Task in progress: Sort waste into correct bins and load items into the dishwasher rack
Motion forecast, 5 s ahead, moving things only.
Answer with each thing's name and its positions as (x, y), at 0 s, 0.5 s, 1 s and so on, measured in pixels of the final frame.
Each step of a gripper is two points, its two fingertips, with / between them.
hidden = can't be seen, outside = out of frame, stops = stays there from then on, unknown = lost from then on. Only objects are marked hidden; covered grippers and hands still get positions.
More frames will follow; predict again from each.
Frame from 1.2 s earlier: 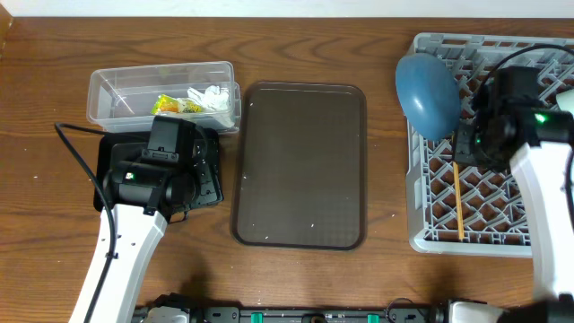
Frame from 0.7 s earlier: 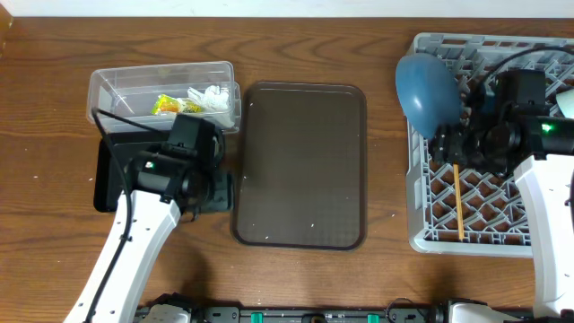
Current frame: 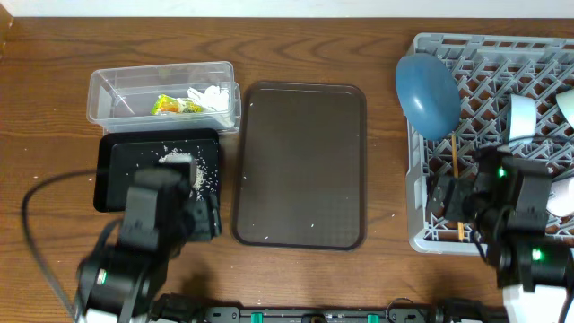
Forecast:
robot's left gripper: (183, 200)/(220, 200) (168, 209)/(215, 207) (167, 209)/(215, 207) (167, 209)/(215, 207) (167, 209)/(215, 207) (167, 209)/(215, 207) (167, 209)/(215, 207) (167, 209)/(215, 207) (167, 209)/(216, 207) (167, 209)/(216, 207) (164, 214)/(213, 212)
robot's right gripper: (429, 180)/(477, 188) (428, 194)/(476, 201) (428, 194)/(476, 201) (432, 197)/(482, 203) (435, 210)/(485, 217) (425, 186)/(476, 186) (421, 183)/(470, 183) stops

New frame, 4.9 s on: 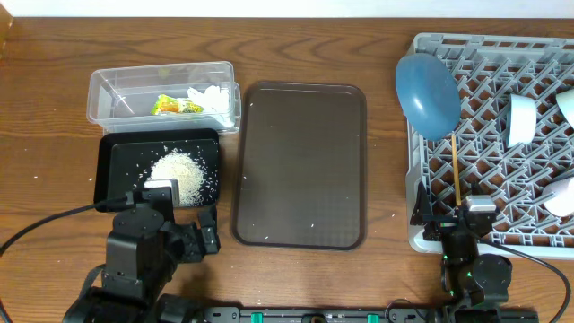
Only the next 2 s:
robot's left gripper: (166, 211)/(215, 209) (167, 209)/(212, 206) (174, 182)/(219, 186) stops

